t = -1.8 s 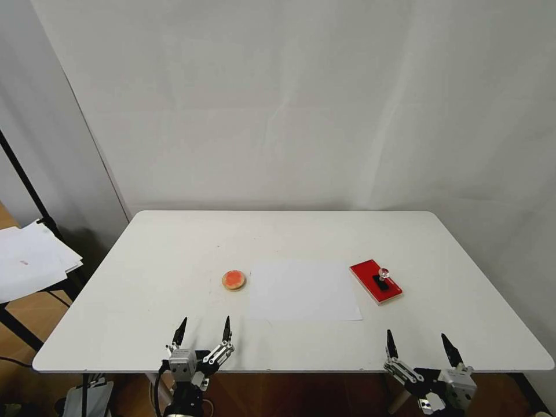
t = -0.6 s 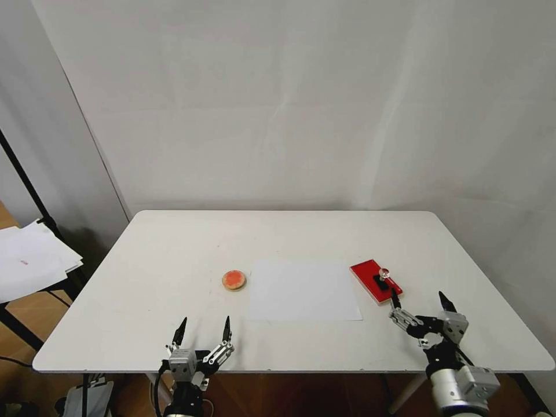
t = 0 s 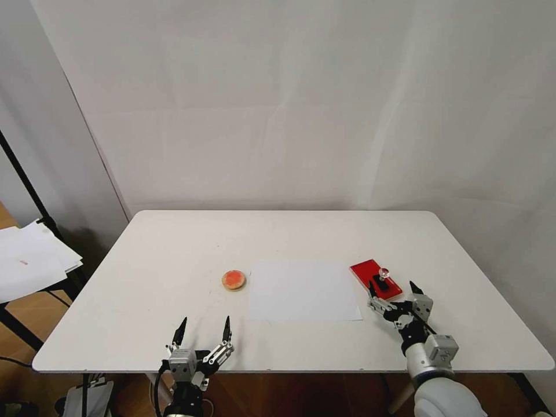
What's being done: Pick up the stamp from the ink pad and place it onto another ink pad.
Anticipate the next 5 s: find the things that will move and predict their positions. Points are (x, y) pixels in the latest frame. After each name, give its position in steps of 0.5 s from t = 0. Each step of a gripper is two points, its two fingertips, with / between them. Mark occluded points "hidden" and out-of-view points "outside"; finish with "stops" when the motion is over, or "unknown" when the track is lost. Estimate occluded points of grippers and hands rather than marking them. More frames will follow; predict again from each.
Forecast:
black stamp with clear knob: (381, 280) (381, 280) (381, 280) (370, 280) (350, 281) (330, 281) (319, 283) (308, 285) (300, 271) (273, 272) (257, 273)
robot's right gripper: (411, 281)/(372, 280) (404, 277)/(366, 276) (395, 273)/(366, 272) (384, 271)/(376, 270) (376, 267)/(373, 267) (331, 274)/(328, 275) (310, 269)/(307, 269) (304, 285)/(302, 285) (302, 276)/(299, 276) (273, 263)/(270, 264) (244, 268)/(241, 269)

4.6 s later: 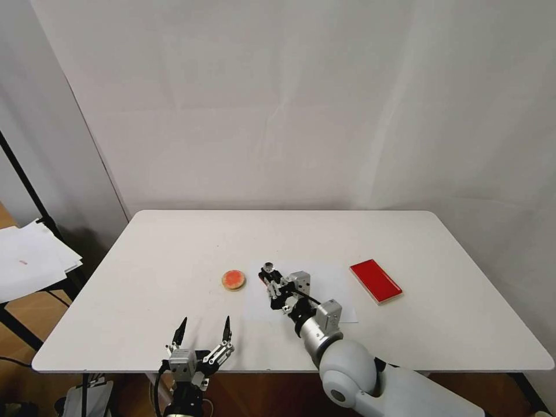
black stamp with clear knob: (267, 274) (255, 273) (243, 272) (231, 271) stops
robot's right gripper: (265, 267)/(262, 268) (241, 269)/(238, 270) (228, 264)/(225, 265) (231, 264)/(228, 264) (233, 263)/(225, 266) (243, 263)/(217, 271) (271, 246)/(237, 254) (392, 251)/(351, 257) (417, 315)/(370, 314) (415, 325)/(368, 323) (414, 328)/(367, 326)

